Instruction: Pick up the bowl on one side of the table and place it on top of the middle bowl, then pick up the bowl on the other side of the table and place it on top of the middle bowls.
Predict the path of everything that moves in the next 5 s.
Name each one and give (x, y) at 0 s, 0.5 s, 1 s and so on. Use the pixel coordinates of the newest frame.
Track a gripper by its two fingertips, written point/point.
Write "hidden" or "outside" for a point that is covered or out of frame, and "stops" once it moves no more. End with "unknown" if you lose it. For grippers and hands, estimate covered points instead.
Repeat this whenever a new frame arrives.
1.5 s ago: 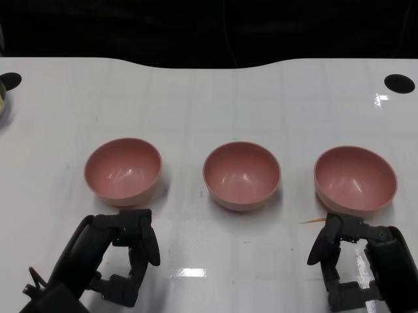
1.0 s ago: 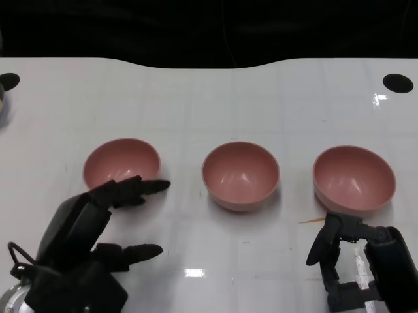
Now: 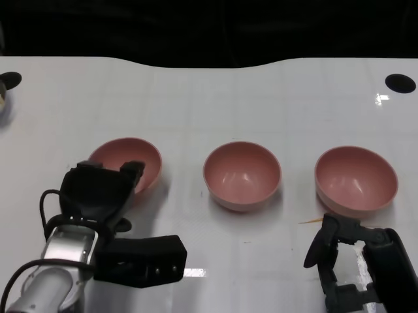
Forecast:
pink bowl: (123, 172) (141, 150) (159, 128) (211, 125) (242, 144) (243, 162) (243, 171) stops
left gripper: (131, 226)/(139, 176) (150, 201)/(158, 161) (168, 176)/(178, 147) (214, 173)/(223, 147) (239, 187)/(251, 163) (240, 205)/(265, 160) (238, 226)/(271, 155) (232, 237)/(261, 158) (235, 218)/(256, 137) (204, 208)/(225, 158) (153, 214)/(180, 220)
right gripper: (327, 247)/(305, 267) (326, 248)/(304, 268) (326, 249)/(303, 270) (326, 251)/(303, 272) (325, 251)/(303, 272) (325, 250)/(301, 272) (325, 250)/(301, 272) (325, 250)/(301, 272) (325, 250)/(301, 271) (324, 250)/(300, 271) (323, 247)/(301, 258)

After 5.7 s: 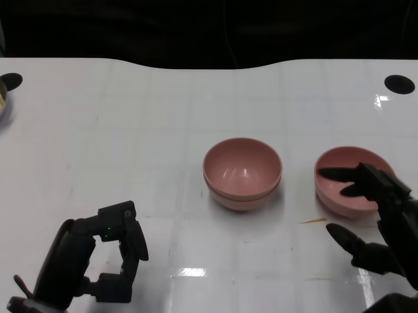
pink bowl: (355, 181) (355, 181) (355, 180) (351, 167) (328, 133) (288, 102) (270, 116) (254, 130) (253, 145) (252, 160) (240, 166)
left gripper: (130, 237)/(146, 260) (131, 237)/(149, 259) (135, 240)/(152, 263) (137, 241)/(155, 264) (137, 241)/(155, 264) (136, 241)/(155, 264) (138, 242)/(156, 265) (141, 243)/(159, 266) (143, 244)/(161, 267) (144, 244)/(162, 268) (146, 245)/(164, 268)
right gripper: (327, 226)/(317, 171) (349, 230)/(338, 153) (347, 228)/(330, 178) (341, 210)/(329, 187) (315, 180)/(309, 163) (274, 153)/(272, 139) (259, 166)/(255, 152) (246, 179)/(242, 165) (247, 193)/(243, 178) (249, 207)/(244, 190) (246, 207)/(233, 183)

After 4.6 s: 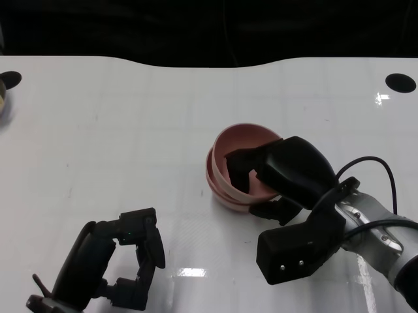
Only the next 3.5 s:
pink bowl: (251, 164) (241, 166) (242, 164) stops
right gripper: (249, 209)/(244, 193) (245, 208)/(230, 178) (240, 211)/(219, 160) (237, 222)/(212, 156) (240, 237)/(215, 171) (239, 217)/(223, 143) (272, 223)/(257, 181) (314, 239)/(291, 243)

